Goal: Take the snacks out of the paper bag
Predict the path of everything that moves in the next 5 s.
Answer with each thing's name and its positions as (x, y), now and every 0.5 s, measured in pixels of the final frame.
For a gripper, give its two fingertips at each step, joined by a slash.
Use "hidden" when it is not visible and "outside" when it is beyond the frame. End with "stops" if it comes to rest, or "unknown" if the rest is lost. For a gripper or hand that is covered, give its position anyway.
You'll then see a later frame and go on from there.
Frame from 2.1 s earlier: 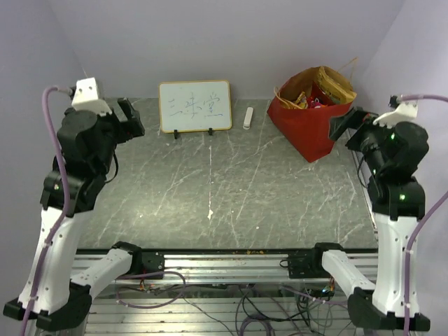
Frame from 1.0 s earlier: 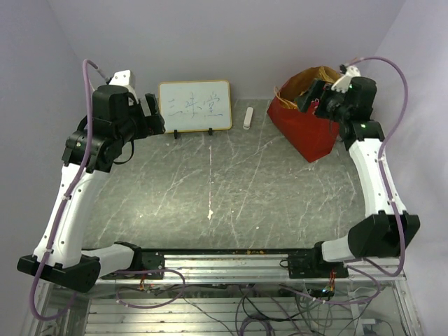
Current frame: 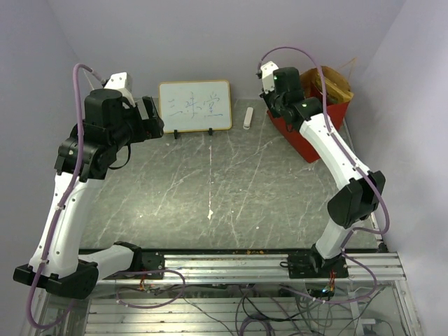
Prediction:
red paper bag: (311, 112) (296, 118) (268, 140) (251, 149) (251, 149) (251, 149) (251, 149) (251, 149) (250, 149) (247, 149) (210, 152)
gold and teal chips bag: (330, 90) (308, 98) (283, 119) (273, 132) hidden (273, 132) (273, 132) (273, 132) (272, 132) (269, 132) (234, 141)
red Doritos bag: (319, 98) (300, 109) hidden hidden hidden (263, 141) (263, 141) (263, 141) (263, 141) (260, 142) (226, 149)
orange snack pouch: hidden hidden hidden hidden (225, 148) (225, 148) (225, 148) (225, 148) (225, 148) (224, 148) (192, 149)
teal candy packet: hidden hidden hidden hidden hidden (232, 142) (232, 142) (232, 142) (232, 142) (231, 142) (202, 144)
red and yellow candy packet: hidden (291, 110) (266, 126) hidden (253, 144) (253, 144) (253, 144) (253, 144) (253, 144) (251, 144) (218, 149)
robot's left gripper: (136, 126)/(163, 122) (143, 128)/(168, 124) (143, 135)/(167, 128) (124, 149)/(150, 138) (166, 156)/(184, 144) (193, 156)/(205, 143) (199, 150)/(206, 143) (205, 138)/(205, 138) (208, 133)/(209, 132) (205, 131)/(205, 131) (163, 122)/(163, 122)
robot's right gripper: (273, 106)/(274, 106) (250, 134)/(251, 133) (206, 153)/(207, 152) (178, 154)/(199, 144) (236, 141)/(265, 133) (284, 107)/(311, 112) (284, 105)/(299, 111) (279, 101)/(286, 105) (275, 98)/(282, 102) (276, 101)/(277, 101) (230, 123)/(230, 123)

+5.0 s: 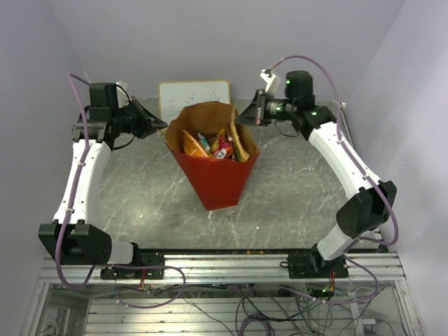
red paper bag: (213, 151) (153, 158) (166, 161) (178, 167) (178, 166) (178, 167) (179, 167) (180, 168) (179, 168) (177, 167) (174, 165)
gold and teal chips bag: (237, 140) (181, 155) (189, 162) (206, 172) (204, 170) (206, 172) (205, 174) (206, 175) (203, 172) (195, 163) (190, 151)
red Doritos bag: (229, 148) (171, 164) (179, 170) (193, 178) (191, 177) (192, 178) (193, 179) (193, 180) (190, 179) (183, 178) (177, 176)
orange snack pouch: (195, 148) (141, 155) (151, 154) (164, 157) (164, 156) (165, 157) (167, 157) (168, 158) (165, 157) (161, 157) (157, 157)
teal candy packet: (204, 144) (152, 148) (164, 151) (177, 152) (176, 151) (178, 151) (180, 152) (180, 153) (179, 153) (177, 153) (174, 155)
red and yellow candy packet: (221, 148) (164, 162) (173, 164) (185, 167) (183, 167) (185, 167) (187, 168) (187, 169) (185, 168) (181, 167) hidden
robot's left gripper: (167, 124)/(167, 124) (126, 111)/(126, 111) (152, 112)/(152, 112) (172, 118)/(172, 118) (173, 123)/(173, 123) (173, 123)/(173, 123) (173, 122)/(173, 122) (172, 123)/(172, 123) (171, 124)/(171, 124) (166, 120)/(166, 120) (156, 120)/(156, 120)
robot's right gripper: (235, 121)/(236, 121) (193, 141)/(193, 141) (213, 164)/(214, 164) (230, 170)/(233, 170) (246, 169)/(271, 172) (219, 138)/(243, 145) (201, 174)/(220, 179) (200, 172)/(211, 176) (203, 171)/(204, 171) (191, 155)/(191, 155) (181, 135)/(182, 136)

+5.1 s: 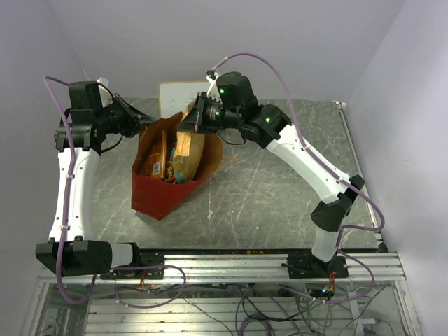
red paper bag: (174, 165) (173, 164) (171, 163) (171, 163) (171, 162) (172, 163) (173, 164) (173, 164) (172, 163) (157, 154) (156, 160)
gold and teal chips bag: (188, 148) (218, 118) (266, 106) (267, 153) (239, 184) (252, 199) (260, 208) stops
red Doritos bag: (176, 176) (183, 173) (194, 169) (194, 168) (194, 168) (195, 169) (195, 170) (196, 170) (197, 170) (181, 171) (178, 179)
orange snack pouch: (156, 158) (155, 157) (153, 157) (153, 157) (153, 157) (153, 157) (154, 157) (155, 157) (157, 151) (144, 141) (149, 146)
teal candy packet: (173, 155) (173, 156) (172, 156) (171, 157) (171, 157) (172, 156) (173, 156) (173, 155) (174, 153) (161, 147) (164, 148)
red and yellow candy packet: hidden hidden (181, 167) (181, 167) (181, 167) (182, 167) (183, 167) (184, 167) (184, 164) (169, 160) (168, 164)
robot's left gripper: (155, 119)/(155, 119) (152, 116)/(152, 116) (146, 116)/(146, 116) (145, 116)/(145, 116) (146, 116)/(146, 116) (146, 116)/(146, 116) (148, 116)/(148, 116) (149, 116)/(149, 116) (144, 104)/(144, 104) (126, 88)/(126, 88) (161, 111)/(161, 111)
robot's right gripper: (178, 128)/(179, 128) (207, 91)/(207, 91) (273, 70)/(274, 70) (268, 141)/(269, 141) (258, 174)/(259, 174) (291, 207)/(299, 210) (280, 180)/(296, 190) (228, 145)/(238, 158) (217, 154)/(218, 155) (194, 161)/(195, 161) (215, 184)/(218, 184)

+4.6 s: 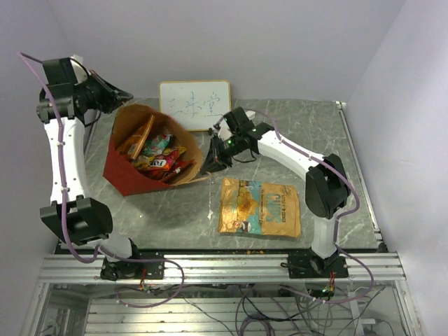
red paper bag: (152, 151) (158, 163) (161, 169) (161, 169) (160, 170) (159, 170) (157, 170) (158, 170) stops
red Doritos bag: (176, 171) (179, 181) (180, 186) (180, 187) (180, 187) (180, 187) (179, 186) (178, 182) (178, 176) (192, 158) (247, 167)
orange snack pouch: (138, 139) (153, 148) (160, 153) (161, 154) (161, 154) (161, 156) (160, 158) (157, 158) (154, 156) (151, 154) (149, 152)
teal candy packet: (157, 145) (167, 150) (172, 152) (173, 153) (173, 153) (173, 154) (172, 155) hidden hidden (169, 161) (169, 161)
red and yellow candy packet: (163, 160) (169, 166) (172, 168) (173, 169) (173, 170) (174, 171) (174, 171) hidden hidden (173, 176) (174, 176)
robot's left gripper: (133, 95)/(133, 95) (167, 116)/(167, 116) (168, 123)/(168, 123) (169, 126)/(169, 126) (168, 125)/(168, 125) (169, 125)/(169, 125) (167, 128)/(167, 128) (160, 126)/(160, 126) (154, 119)/(154, 119) (151, 113)/(151, 113) (149, 112)/(149, 112)
robot's right gripper: (200, 172)/(202, 173) (223, 182)/(226, 182) (222, 190)/(229, 191) (189, 197)/(197, 201) (188, 194)/(195, 199) (184, 195)/(190, 201) (179, 191)/(180, 192) (177, 181)/(178, 182) (173, 165)/(173, 165) (182, 154)/(182, 154) (244, 145)/(244, 144)

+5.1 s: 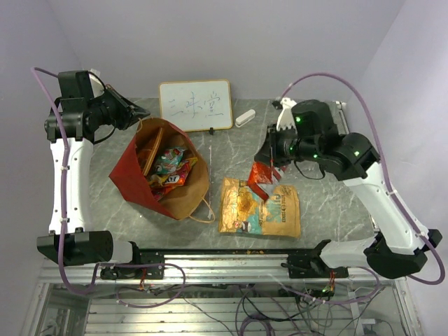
red Doritos bag: (267, 174) (261, 185) (255, 197) (258, 204) (265, 208) stops
orange snack pouch: (149, 152) (149, 152) (149, 152) (149, 152) (149, 153) (150, 153) (151, 155) (153, 158) (153, 158) (152, 160) (153, 166)
robot's left gripper: (149, 111)/(149, 111) (148, 111)/(148, 111) (147, 111)/(147, 111) (147, 111)/(147, 111) (147, 113)/(147, 113) (149, 114)/(149, 114) (152, 117)/(152, 117) (154, 120)/(154, 120) (157, 123)/(157, 123) (159, 130)/(159, 130) (158, 133)/(158, 133)
robot's right gripper: (255, 158)/(256, 157) (242, 180)/(243, 180) (267, 199)/(267, 200) (281, 211)/(282, 212) (282, 213)/(283, 213) (288, 195)/(297, 200) (233, 173)/(243, 174) (166, 167)/(176, 168) (174, 156)/(185, 159) (173, 149)/(184, 152) (153, 162)/(165, 164)

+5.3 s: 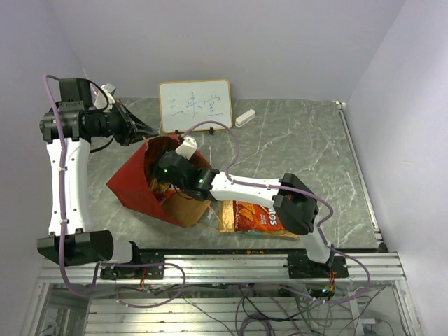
orange snack pouch: (154, 169) (155, 167) (165, 166) (183, 169) (203, 173) (248, 176) (280, 185) (284, 187) (274, 191) (267, 192) (274, 169)
robot's left gripper: (157, 132)/(157, 132) (158, 130)/(158, 130) (150, 128)/(150, 128) (147, 126)/(147, 126) (143, 124)/(143, 124) (142, 121)/(142, 121) stops
robot's right gripper: (151, 166)/(164, 169) (148, 168)/(150, 169) (158, 167)/(159, 167) (170, 152)/(171, 152) (188, 143)/(189, 143) (247, 165)/(248, 165) (289, 172)/(290, 171) (294, 173)/(295, 172) (297, 178)/(298, 177) (279, 178)/(280, 177) (296, 156)/(297, 155)

